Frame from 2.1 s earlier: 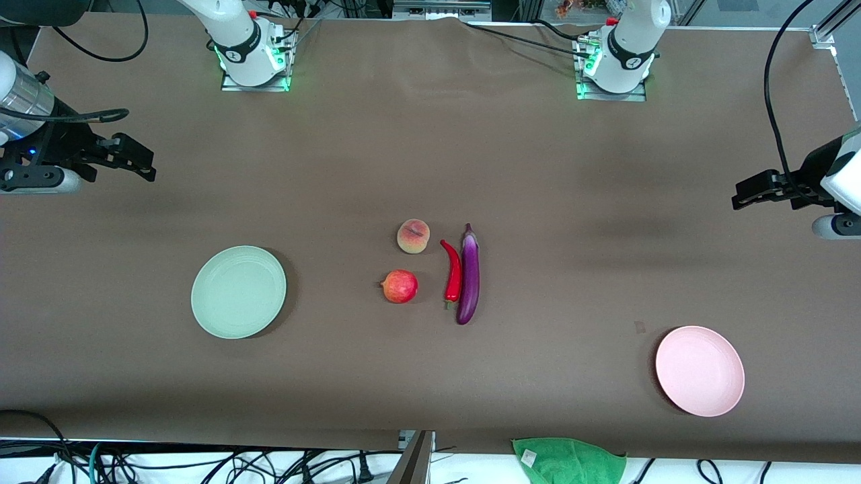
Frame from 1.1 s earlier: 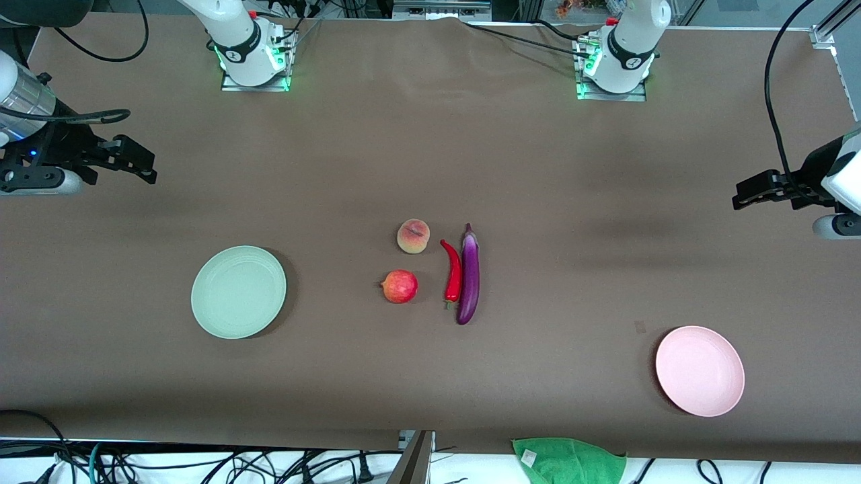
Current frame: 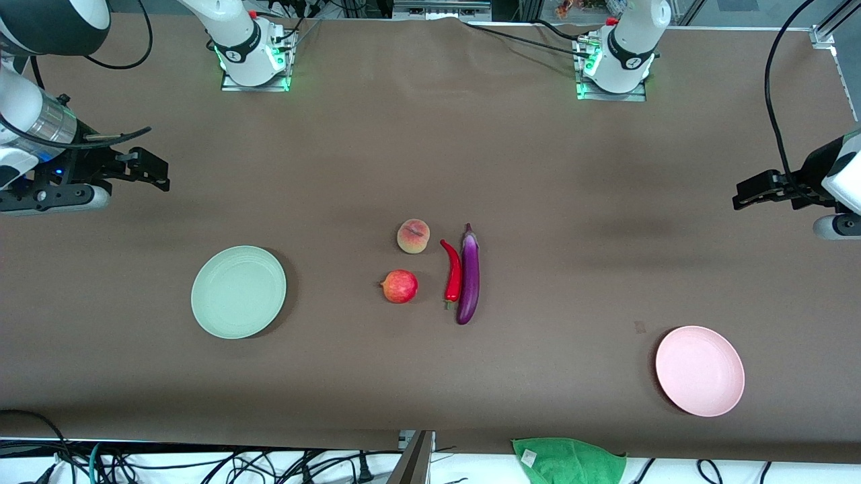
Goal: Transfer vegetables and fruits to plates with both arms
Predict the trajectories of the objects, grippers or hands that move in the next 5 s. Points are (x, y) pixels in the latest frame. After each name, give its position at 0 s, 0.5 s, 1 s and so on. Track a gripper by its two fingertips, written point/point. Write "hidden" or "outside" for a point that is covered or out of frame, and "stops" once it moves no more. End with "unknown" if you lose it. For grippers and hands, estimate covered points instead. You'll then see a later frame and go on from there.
robot's right gripper: (113, 191)/(165, 187) (116, 186)/(168, 181) (109, 174)/(162, 169) (108, 174)/(161, 169) (108, 174)/(161, 169) (108, 174)/(161, 169) (108, 174)/(161, 169) (108, 174)/(161, 168) (108, 174)/(161, 168) (108, 174)/(161, 167) (195, 192)/(244, 190)

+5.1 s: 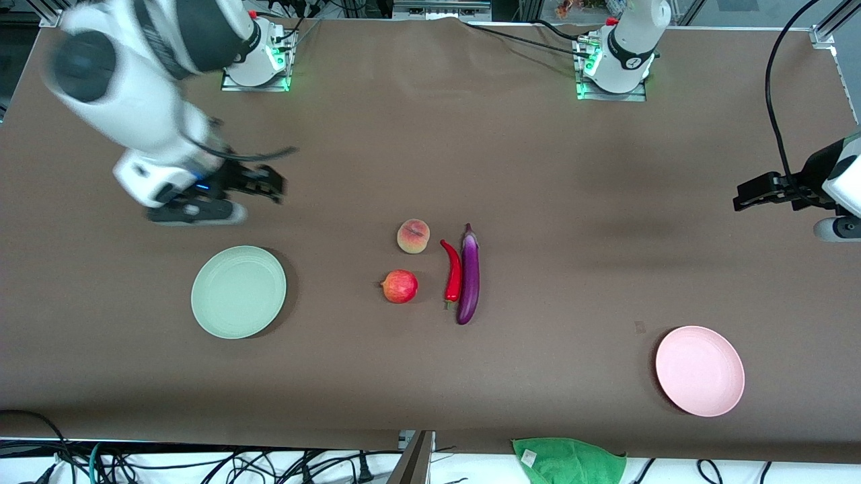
peach: (413, 237) (413, 237) (413, 238) (413, 238) (371, 245) (329, 252) (287, 260) (241, 269) (250, 267) (258, 267) (260, 268)
purple eggplant: (468, 276) (468, 276) (468, 276) (468, 276) (468, 276) (468, 276) (468, 276) (468, 276) (472, 276) (481, 280) (504, 299)
robot's left gripper: (736, 205)/(790, 204) (723, 214)/(775, 213) (713, 224)/(762, 223) (696, 238)/(743, 238) (650, 257)/(694, 257) (584, 275)/(624, 272) (518, 276)/(557, 274) (474, 267)/(511, 268) (464, 262)/(497, 264) (471, 263)/(485, 264) (492, 282)/(505, 282)
robot's right gripper: (223, 200)/(271, 198) (348, 224)/(388, 231) (397, 219)/(430, 233) (395, 223)/(426, 237) (396, 232)/(419, 243) (351, 236)/(378, 246) (264, 257)/(293, 260) (223, 267)/(250, 268) (221, 272)/(256, 271) (280, 258)/(318, 263) (357, 264)/(393, 272)

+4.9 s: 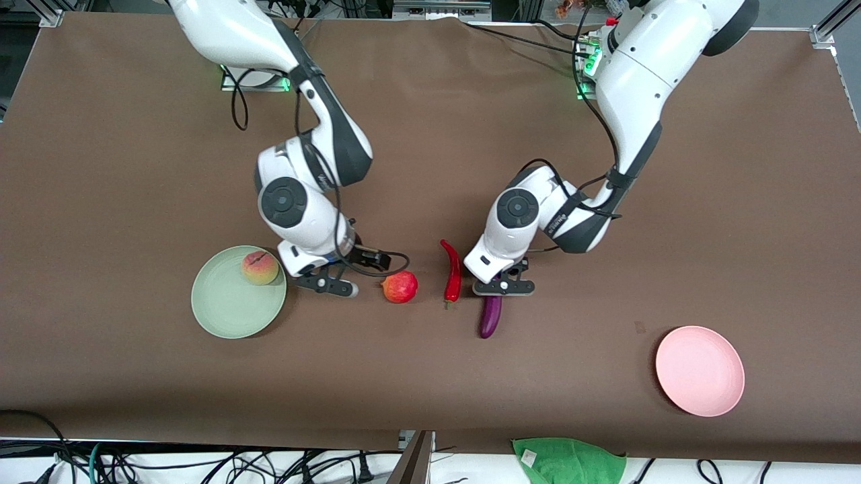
red pomegranate: (400, 286) (399, 286) (394, 287) (383, 290) (378, 281) (377, 267) (372, 255) (352, 254) (332, 253) (246, 273) (221, 283)
purple eggplant: (494, 289) (558, 325) (642, 346) (691, 347) (703, 350) (701, 355) (699, 359) stops
robot's left gripper: (486, 275)/(498, 275) (539, 308)/(553, 306) (663, 330)/(677, 332) (703, 327)/(718, 330) (697, 333)/(711, 336) (698, 340)/(712, 343) (691, 343)/(704, 346) (688, 347)/(704, 349) (684, 345)/(716, 350) (624, 333)/(661, 336) (506, 297)/(544, 301)
robot's right gripper: (343, 259)/(379, 267) (385, 270)/(419, 277) (385, 276)/(416, 283) (374, 286)/(394, 290) (355, 283)/(372, 286) (363, 269)/(396, 275) (357, 259)/(388, 265) (362, 256)/(390, 260) (331, 256)/(361, 260) (224, 288)/(255, 284) (208, 297)/(239, 290)

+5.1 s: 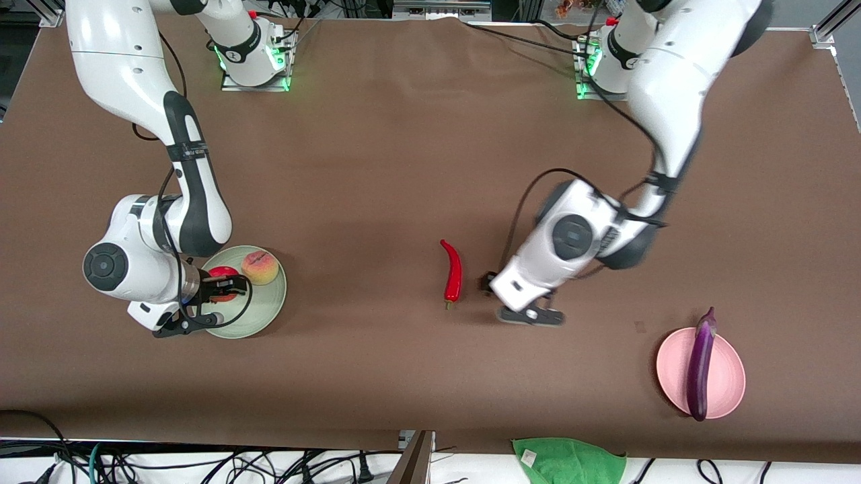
red chili pepper: (453, 272) (453, 272) (453, 272) (490, 297) (597, 340) (663, 356) (686, 360) (679, 362) stops
robot's left gripper: (489, 292)/(527, 296) (436, 271)/(471, 275) (439, 272)/(461, 274) (467, 294)/(478, 296) (606, 347)/(617, 353) (670, 363)/(681, 371) (679, 364)/(690, 371) (677, 367)/(689, 375) (678, 362)/(712, 383) (675, 328)/(713, 342) (659, 257)/(704, 261)
robot's right gripper: (208, 298)/(240, 291) (203, 301)/(241, 293) (207, 279)/(248, 278) (160, 220)/(208, 220) (133, 176)/(183, 176) (127, 178)/(178, 178) (120, 180)/(173, 180) stops

